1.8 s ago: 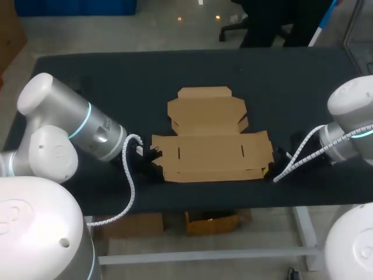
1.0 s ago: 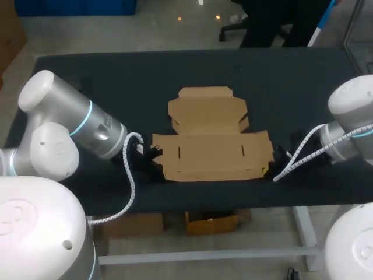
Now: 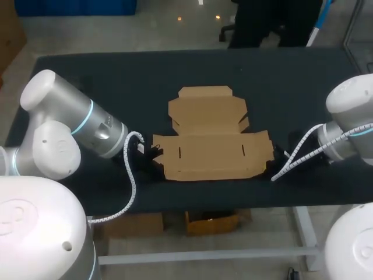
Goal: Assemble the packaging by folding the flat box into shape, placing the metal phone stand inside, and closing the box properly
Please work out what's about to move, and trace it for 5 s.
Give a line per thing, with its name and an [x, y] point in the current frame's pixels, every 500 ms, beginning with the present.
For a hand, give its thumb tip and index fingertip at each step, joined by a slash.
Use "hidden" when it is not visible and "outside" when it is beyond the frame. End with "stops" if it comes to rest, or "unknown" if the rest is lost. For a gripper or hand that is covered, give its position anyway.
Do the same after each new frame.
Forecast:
blue and white pole: [318, 23] [304, 23] [307, 23] [325, 23] [315, 23] [289, 23] [275, 23] [271, 23] [275, 23] [277, 23] [288, 25]
robot's left gripper: [162, 175] [164, 174] [167, 173] [171, 172] [174, 171] [176, 170] [178, 170] [182, 171] [185, 171] [188, 172] [189, 173]
robot's right gripper: [266, 174] [266, 174] [264, 173] [262, 171] [260, 170] [259, 167] [256, 166] [254, 166] [252, 168] [251, 171] [248, 173]

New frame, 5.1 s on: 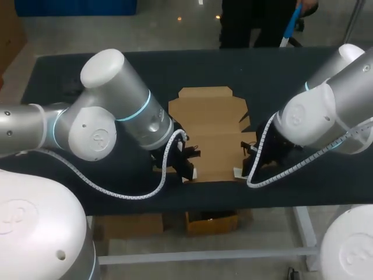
flat cardboard box: [211, 135] [211, 135] [211, 135] [211, 135] [211, 135] [211, 135] [211, 135] [211, 135] [211, 134] [193, 105] [193, 105]
blue and white pole: [291, 26] [295, 27] [305, 28] [307, 28] [277, 23] [257, 23] [274, 25] [287, 23] [251, 24] [257, 24] [271, 25]
hand on the left: outside outside outside outside outside outside outside [204, 32]/[202, 36] [194, 88]/[186, 86] [163, 63]/[157, 65] [195, 32]/[190, 36]
hand on the right: [297, 8]/[302, 14] [301, 8]/[307, 15] [312, 11]/[317, 17] [312, 12]/[318, 17] outside outside [281, 7]/[284, 17] [286, 6]/[292, 11] outside [255, 9]/[261, 16] [273, 8]/[279, 14]
robot's left gripper: [189, 174] [191, 175] [192, 176] [191, 176] [185, 169] [177, 161] [169, 154] [159, 143] [156, 137] [149, 131] [144, 128]
robot's right gripper: [247, 173] [246, 173] [245, 174] [245, 174] [259, 170] [269, 162] [279, 156] [289, 145] [295, 142] [304, 139] [304, 137]

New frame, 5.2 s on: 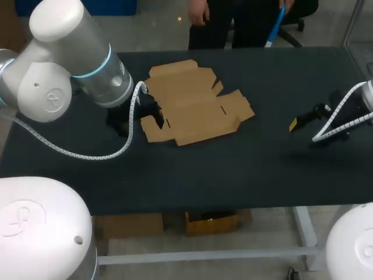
blue and white pole: [276, 26] [266, 24] [270, 24] [276, 24] [297, 24] [307, 24] [305, 24] [301, 24] stops
robot's left gripper: [144, 128] [141, 128] [141, 126] [140, 123] [135, 120] [133, 123] [132, 122] [133, 121] [135, 119] [137, 120] [140, 119]
robot's right gripper: [304, 137] [305, 137] [307, 133] [305, 123] [301, 119] [299, 116] [298, 116] [298, 115] [299, 114] stops

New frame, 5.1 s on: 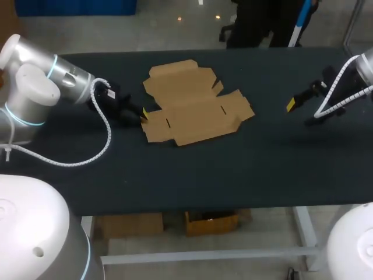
flat cardboard box: [193, 105] [193, 105] [195, 107] [198, 111] [201, 116] [203, 120] stops
blue and white pole: [299, 24] [301, 24] [298, 24] [299, 24] [294, 24] [286, 24] [282, 24] [285, 24] [287, 23] [263, 24] [232, 20]
robot's left gripper: [141, 119] [144, 119] [145, 119] [148, 120] [150, 122] [152, 126] [150, 127] [145, 119] [145, 120] [147, 123] [146, 127]

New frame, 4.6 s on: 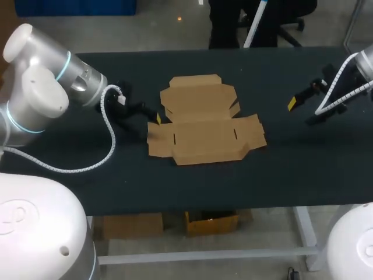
flat cardboard box: [204, 122] [204, 122] [204, 122] [205, 123] [207, 127] [210, 135] [211, 141] stops
blue and white pole: [255, 24] [226, 18] [201, 1] [236, 2] hidden [236, 7] [233, 7] [232, 9] [230, 9] hidden hidden
robot's left gripper: [147, 124] [146, 128] [147, 129] [150, 132] [153, 135] [155, 143] [155, 148] [155, 148] [154, 148] [152, 144] [146, 134]

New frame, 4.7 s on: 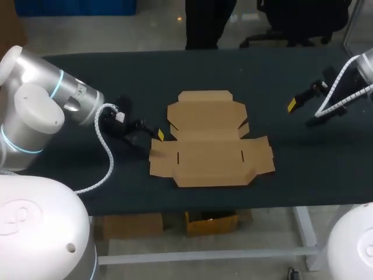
blue and white pole: hidden hidden [308, 3] [308, 4] [308, 5] [308, 5] [285, 12] [268, 18] hidden hidden hidden
robot's left gripper: [150, 140] [143, 130] [139, 125] [139, 124] [139, 118] [136, 113] [137, 108] [137, 105] stops
robot's right gripper: [302, 116] [302, 116] [302, 115] [300, 114] [291, 107] [286, 105] [278, 103] [275, 104] [268, 105] [261, 105] [257, 111]

